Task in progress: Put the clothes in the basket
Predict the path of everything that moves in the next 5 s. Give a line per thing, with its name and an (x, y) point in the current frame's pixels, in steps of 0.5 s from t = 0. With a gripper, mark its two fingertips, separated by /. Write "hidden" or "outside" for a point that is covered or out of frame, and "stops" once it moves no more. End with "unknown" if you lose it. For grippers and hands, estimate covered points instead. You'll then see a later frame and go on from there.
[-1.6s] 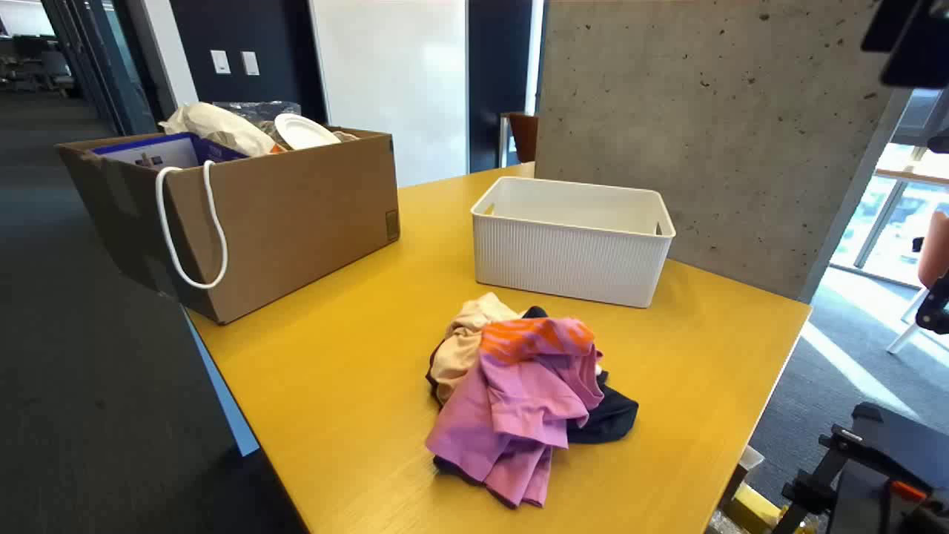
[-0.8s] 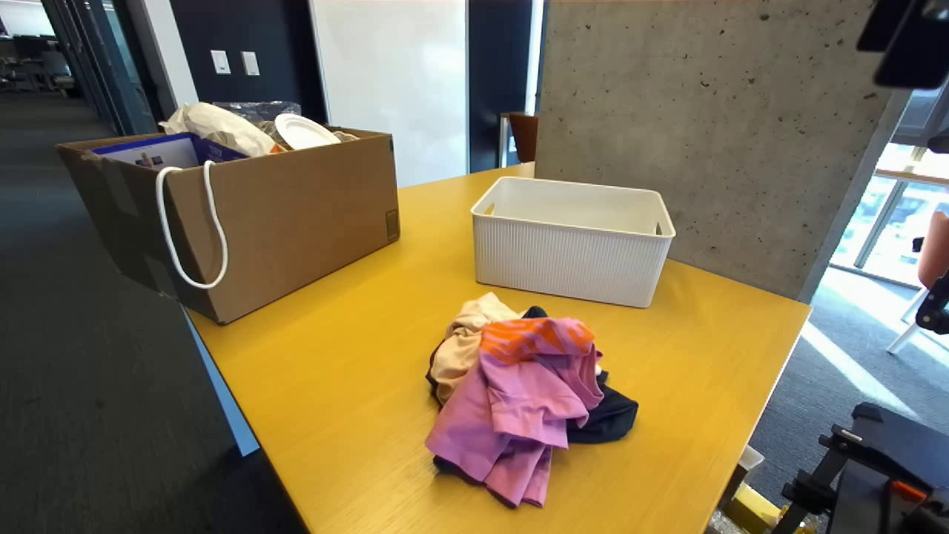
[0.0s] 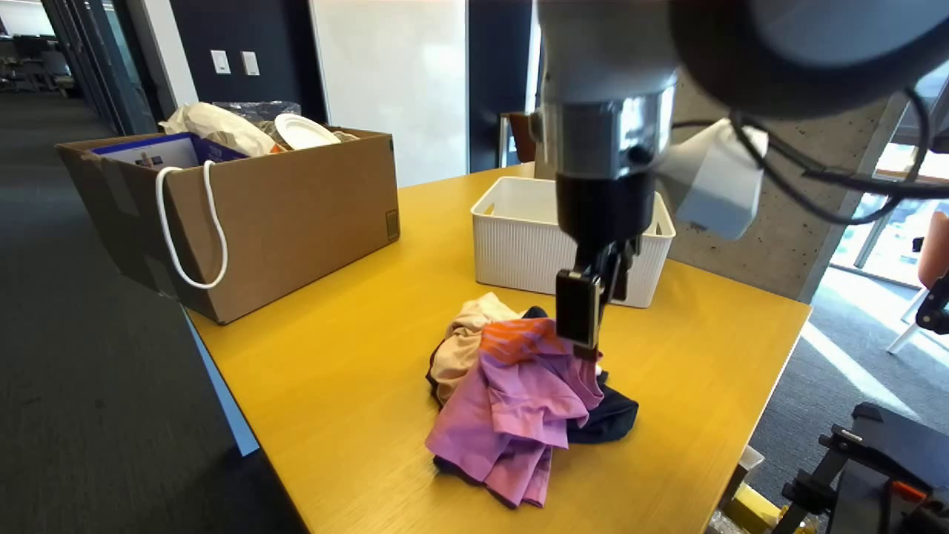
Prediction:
pink and orange shirt: (516, 406) (517, 407) (517, 408) (510, 388) (497, 356) (539, 167) (636, 30) (670, 12) hidden (630, 38) (584, 155)
navy shirt: (531, 403) (530, 401) (528, 399) (530, 391) (534, 380) (524, 337) (547, 282) (583, 284) (571, 320) stops
beige shirt: (503, 350) (503, 351) (503, 351) (505, 348) (510, 343) (522, 317) (538, 309) (531, 304) stops
gripper: (615, 293)/(588, 348) (549, 375)/(525, 440) (532, 366)/(514, 406) (523, 388)/(519, 396) (508, 321)/(503, 326) (559, 132)/(552, 135) (652, 1)/(645, 1) outside outside (637, 10)/(631, 9) (584, 157)/(579, 157)

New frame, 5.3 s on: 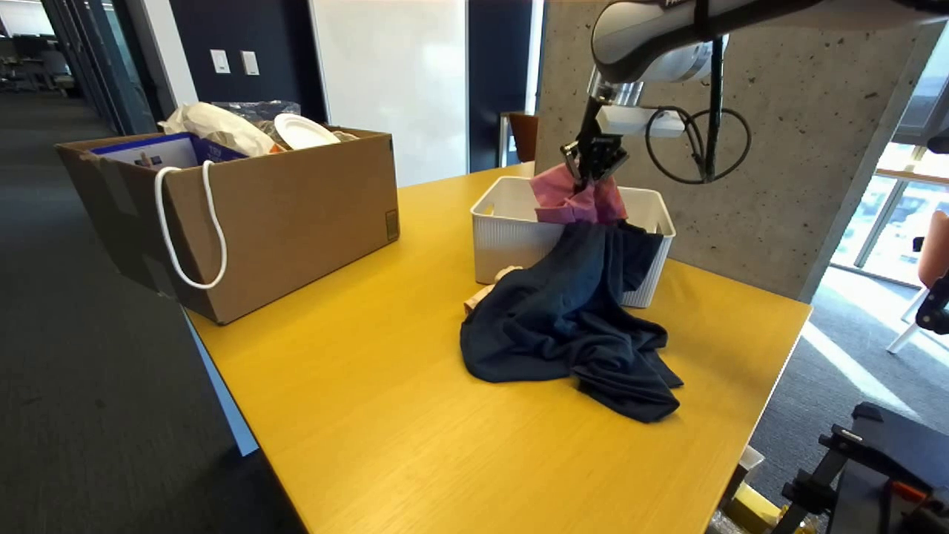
pink and orange shirt: (578, 200) (542, 218) hidden hidden hidden hidden hidden hidden hidden hidden hidden
gripper: (584, 196)/(579, 196) (556, 219)/(544, 220) (569, 139)/(532, 137) (530, 195)/(471, 193) (543, 259)/(480, 258) (566, 276)/(501, 277) (628, 284)/(567, 283) (614, 293)/(560, 290) (586, 301)/(551, 300) (571, 307)/(565, 307) (595, 271)/(593, 271)

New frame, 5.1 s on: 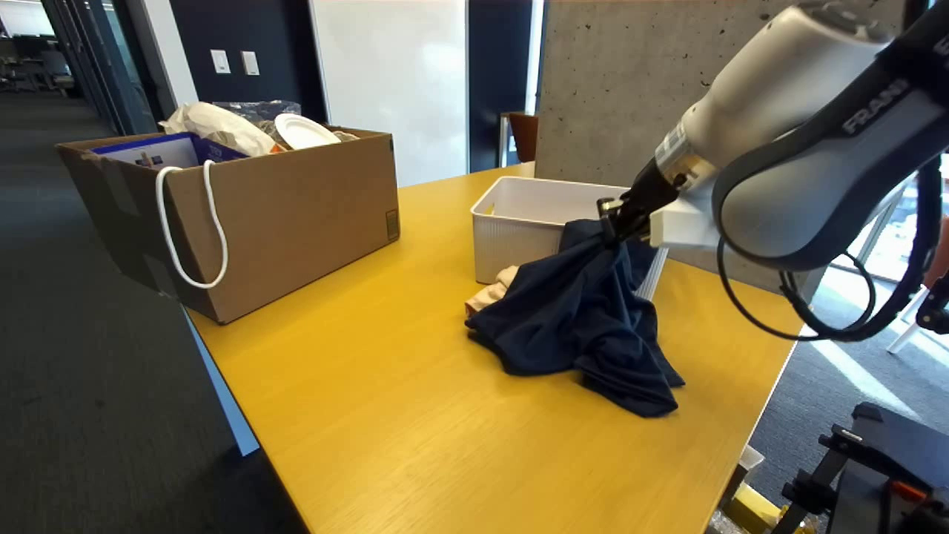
navy shirt: (583, 313) (635, 222) (642, 98) (632, 138) (615, 207) (596, 236) (596, 236) (596, 236) hidden hidden hidden
gripper: (610, 240)/(607, 240) (665, 111)/(662, 111) outside (661, 39)/(659, 38) (633, 120)/(618, 118) (616, 116)/(576, 106) (591, 217)/(541, 209) (585, 305)/(539, 307) (582, 313)/(543, 324) (569, 321)/(550, 329) (549, 309)/(545, 311)

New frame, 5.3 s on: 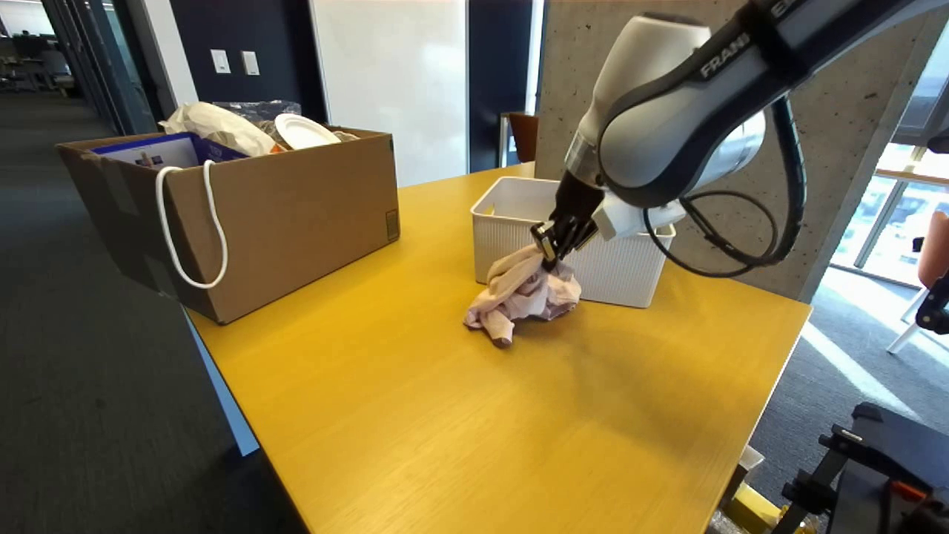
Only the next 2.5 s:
beige shirt: (523, 294) (577, 227) (624, 143) (626, 154) (613, 175) (584, 185)
gripper: (550, 268)/(547, 269) (598, 126)/(594, 125) outside outside (605, 92)/(601, 91) (592, 136)/(575, 133)

